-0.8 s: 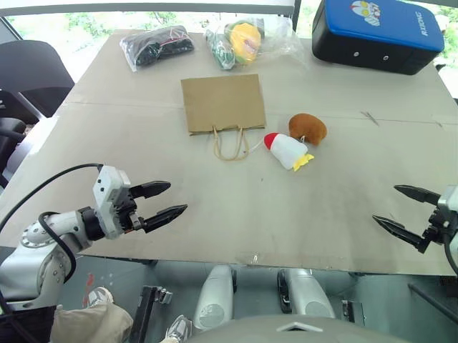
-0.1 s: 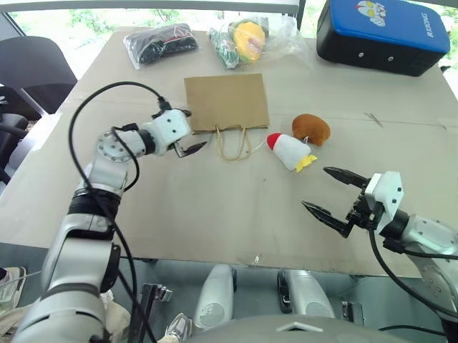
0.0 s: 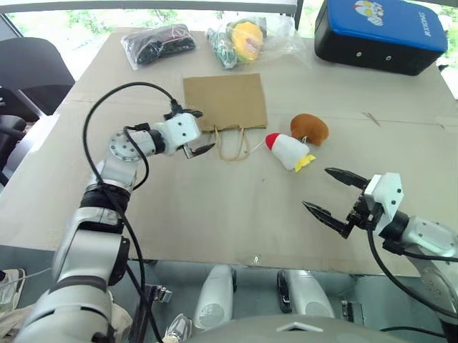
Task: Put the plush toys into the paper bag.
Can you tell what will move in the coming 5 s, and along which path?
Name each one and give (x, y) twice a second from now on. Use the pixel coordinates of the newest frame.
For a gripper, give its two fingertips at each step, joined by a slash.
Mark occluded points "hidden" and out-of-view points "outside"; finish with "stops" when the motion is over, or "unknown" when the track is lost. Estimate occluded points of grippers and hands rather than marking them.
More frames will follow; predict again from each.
brown paper bag: (225, 104) (221, 125) (216, 146) (205, 157) (190, 154) (191, 155) (194, 155) (195, 155) (198, 152) (205, 153) (205, 154)
white and red rocket plush: (290, 151) (290, 152) (289, 154) (284, 155) (276, 157) (280, 156) (285, 156) (298, 131) (231, 144) (216, 161) (217, 164)
brown plush toy: (309, 129) (306, 129) (304, 129) (298, 129) (291, 130) (295, 130) (300, 129) (299, 130) (296, 128) hidden hidden
left gripper: (203, 114)/(215, 144) (218, 115)/(226, 134) (232, 116)/(236, 124) (225, 101)/(227, 103) (186, 77)/(188, 79) (180, 91)/(182, 93) (184, 101)/(186, 103) (194, 101)/(196, 103) (211, 95)/(213, 97) (202, 100)/(204, 101) (198, 100)/(200, 102)
right gripper: (324, 169)/(302, 202) (283, 163)/(267, 189) (243, 157)/(233, 177) (208, 158)/(202, 173) (192, 164)/(187, 179) (239, 146)/(229, 167) (277, 138)/(267, 159) (298, 121)/(291, 133) (223, 132)/(219, 143) (244, 124)/(241, 146) (279, 120)/(276, 135)

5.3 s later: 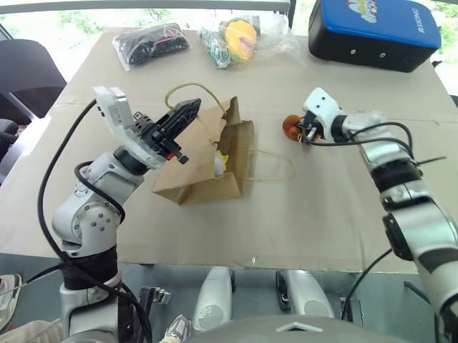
brown paper bag: (205, 154) (205, 154) (191, 159) (189, 157) (188, 152) (206, 146) (236, 136) (233, 130) (235, 122) (238, 116) (253, 124)
white and red rocket plush: (217, 164) hidden hidden hidden hidden (213, 154) (247, 144) hidden hidden hidden hidden
brown plush toy: (301, 129) (240, 146) (211, 167) (209, 163) (211, 155) (226, 141) (250, 122) (243, 118) (239, 113) (235, 111) hidden
left gripper: (198, 99)/(200, 101) (213, 91)/(215, 93) (208, 103)/(210, 105) (191, 93)/(194, 96) (182, 87)/(185, 89) (186, 90)/(193, 93) (196, 95)/(209, 99) (184, 102)/(204, 108) (197, 122)/(222, 127) (210, 131)/(230, 135) (221, 132)/(225, 132)
right gripper: (297, 119)/(294, 127) (240, 134)/(235, 144) (240, 146)/(232, 169) (267, 165)/(260, 175) (250, 163)/(248, 166) (254, 126)/(249, 132) (272, 92)/(261, 104) (273, 122)/(266, 135) (242, 141)/(238, 148) (234, 151)/(229, 161) (297, 150)/(279, 184)

